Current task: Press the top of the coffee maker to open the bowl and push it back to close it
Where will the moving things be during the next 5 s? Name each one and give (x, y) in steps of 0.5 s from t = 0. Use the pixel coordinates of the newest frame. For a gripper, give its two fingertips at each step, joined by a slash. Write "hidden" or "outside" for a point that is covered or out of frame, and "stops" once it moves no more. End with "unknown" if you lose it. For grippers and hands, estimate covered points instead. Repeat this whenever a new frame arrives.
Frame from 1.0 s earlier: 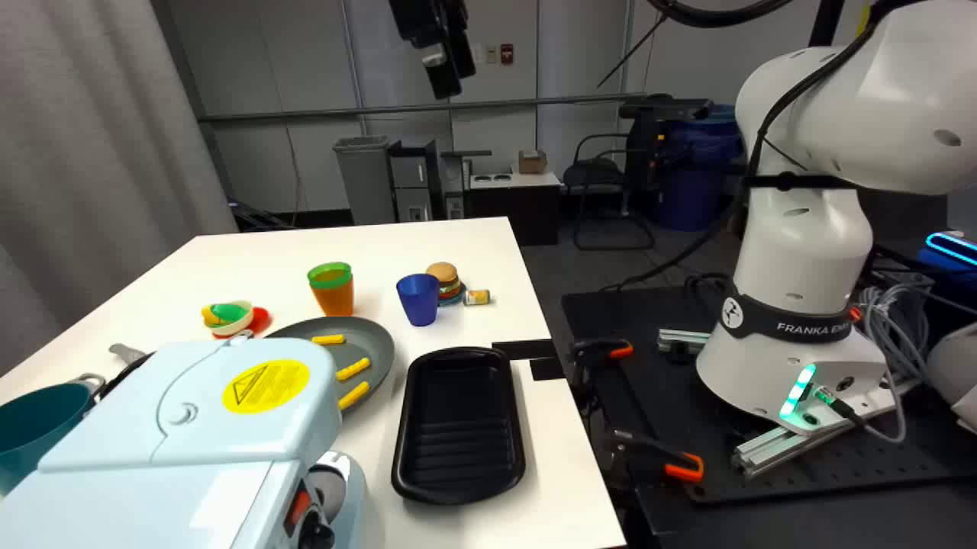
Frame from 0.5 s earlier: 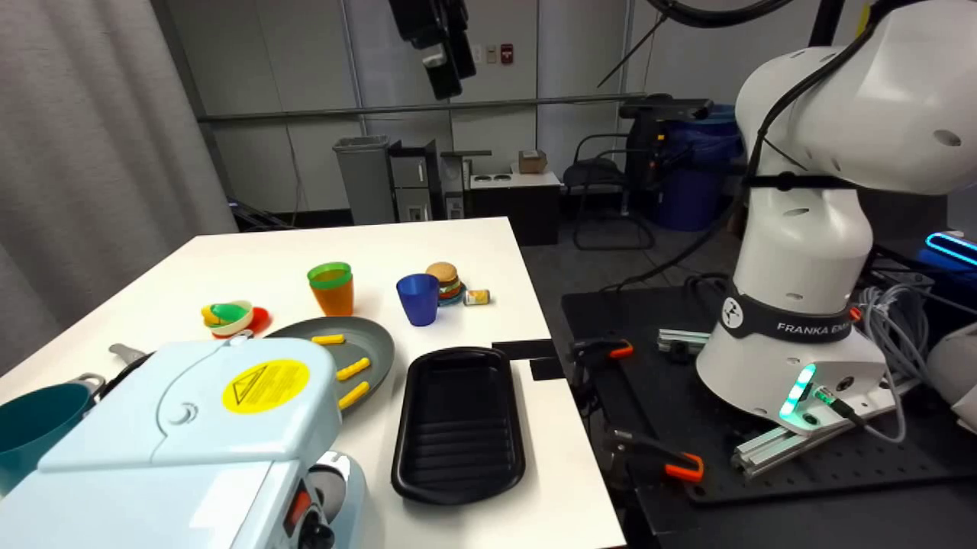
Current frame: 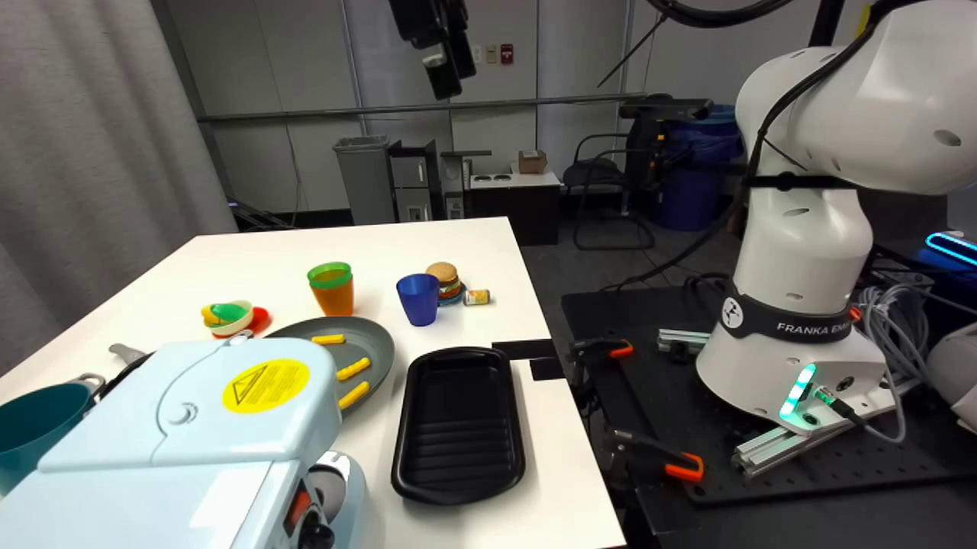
gripper: (465, 75)/(450, 95) (465, 75)/(450, 95) (465, 75)/(450, 95) (463, 77)/(448, 97) (438, 93)/(423, 111) (406, 103)/(401, 108) (381, 112)/(380, 112) (325, 127)/(325, 128) (272, 161)/(271, 161) (215, 189)/(214, 189) (171, 230)/(170, 231)

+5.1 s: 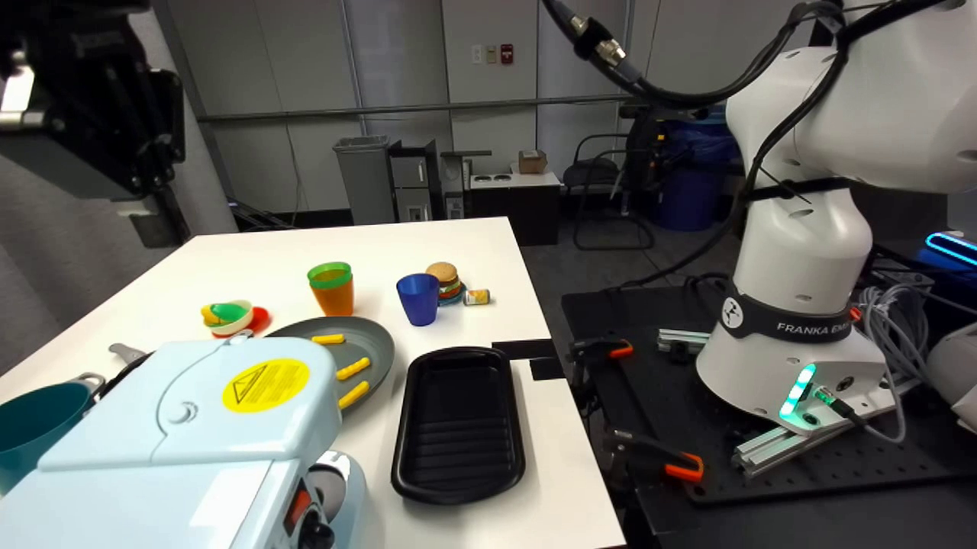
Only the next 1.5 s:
gripper: (169, 238)/(168, 239) (148, 292)/(147, 293) (128, 339)/(127, 341) (147, 371)/(147, 372)

